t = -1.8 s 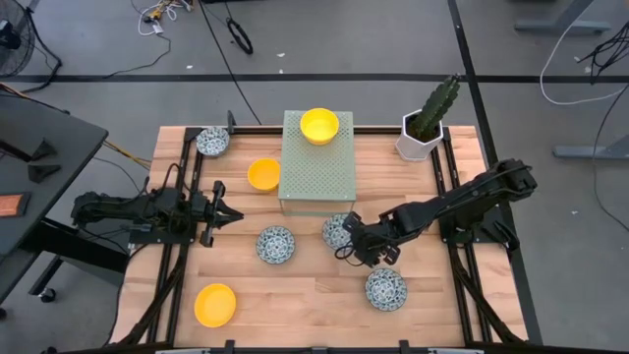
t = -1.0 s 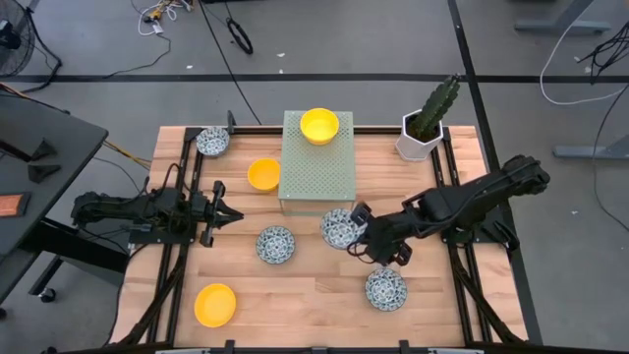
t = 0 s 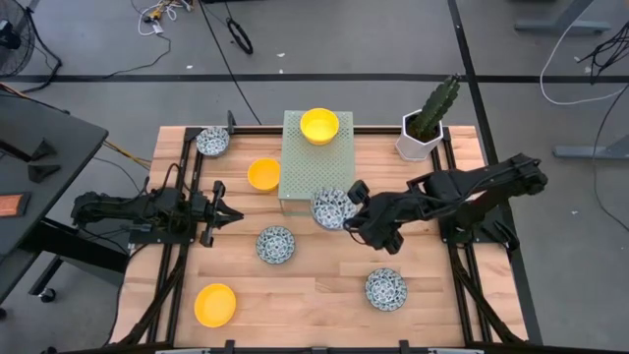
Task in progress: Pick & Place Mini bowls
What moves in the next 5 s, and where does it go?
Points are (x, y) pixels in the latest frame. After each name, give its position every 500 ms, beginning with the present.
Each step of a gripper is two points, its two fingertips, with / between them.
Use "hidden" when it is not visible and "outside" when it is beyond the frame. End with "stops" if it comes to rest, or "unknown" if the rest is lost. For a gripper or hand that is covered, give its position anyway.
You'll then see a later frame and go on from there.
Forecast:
blue-and-white patterned mini bowl: (333, 208) (324, 180) (321, 167) stops
robot's right gripper: (350, 224)/(350, 224) (338, 197)/(338, 197) (332, 183)/(332, 183) (331, 186)/(331, 186) (332, 187)/(332, 187) (333, 189)/(331, 185) (334, 189)/(331, 183) (344, 194)/(340, 186) (360, 219)/(355, 211) (375, 245)/(370, 237) (396, 274)/(389, 267)

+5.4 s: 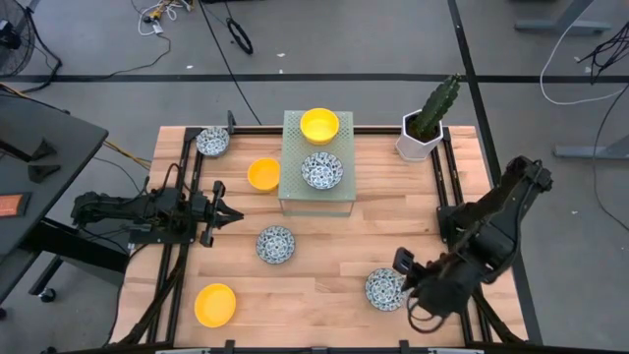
robot's right gripper: (411, 297)/(403, 291) (428, 313)/(419, 309) (453, 326)/(444, 325) (455, 329)/(446, 328) (439, 320)/(430, 319) (426, 310)/(418, 307) (417, 303)/(409, 301) (415, 301)/(408, 299) (414, 300)/(406, 298) (409, 299)/(402, 297) (405, 298)/(398, 295)

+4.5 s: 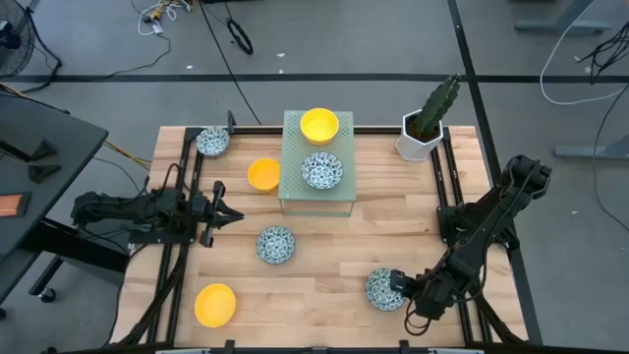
blue-and-white patterned mini bowl: (386, 289) (386, 289) (385, 289) (384, 289) (384, 288) (383, 287) (388, 284) (383, 288) (377, 273) (363, 239) (349, 203)
robot's right gripper: (409, 299)/(402, 297) (405, 298)/(398, 295) (405, 297)/(398, 295) (405, 296)/(400, 294) (404, 295)/(402, 294) (403, 294)/(402, 294) (407, 291)/(407, 291) (405, 297)/(405, 297) (400, 287)/(400, 287) (390, 265)/(390, 265) (364, 218)/(364, 218)

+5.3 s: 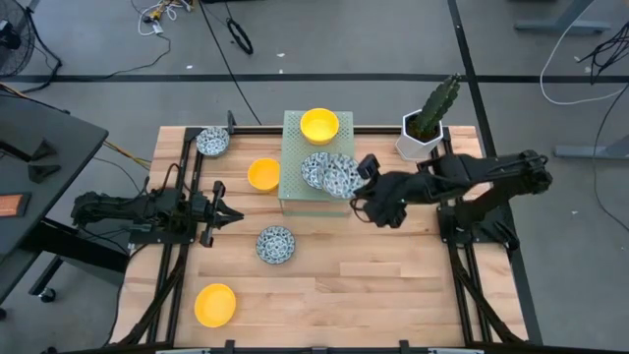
blue-and-white patterned mini bowl: (341, 176) (335, 157) (326, 157) (322, 162) (322, 164) (321, 166) stops
robot's right gripper: (356, 194)/(356, 194) (349, 178)/(349, 178) (341, 176)/(341, 176) (337, 180)/(337, 180) (336, 182)/(336, 182) stops

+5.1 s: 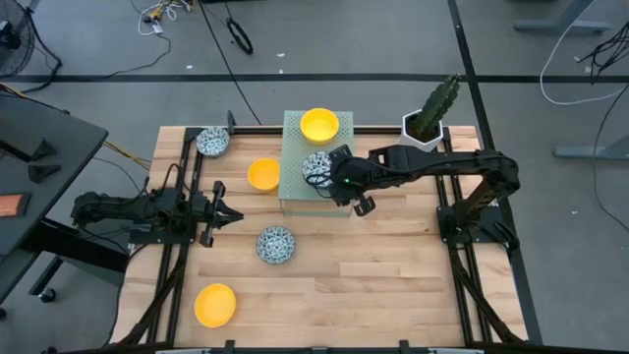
robot's right gripper: (337, 186)/(334, 181) (341, 187)/(338, 181) (344, 185)/(342, 178) (333, 179)/(333, 177) (325, 176)/(325, 176) (323, 182)/(323, 182) (325, 183)/(325, 183) (329, 186)/(329, 186) (333, 213)/(333, 213) (334, 227)/(334, 227) (343, 189)/(343, 189)

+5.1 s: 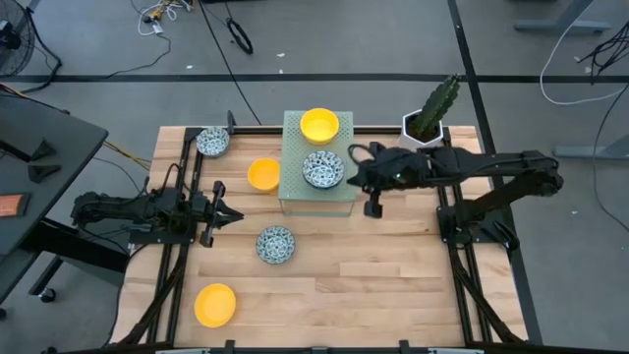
robot's right gripper: (347, 183)/(347, 183) (371, 178)/(371, 178) (378, 190)/(378, 190) (382, 185)/(382, 185) (391, 188)/(391, 188) (395, 198)/(395, 198) (400, 197)/(400, 197) (401, 197)/(401, 197) (401, 195)/(401, 195) (398, 202)/(398, 202) (395, 209)/(395, 209)

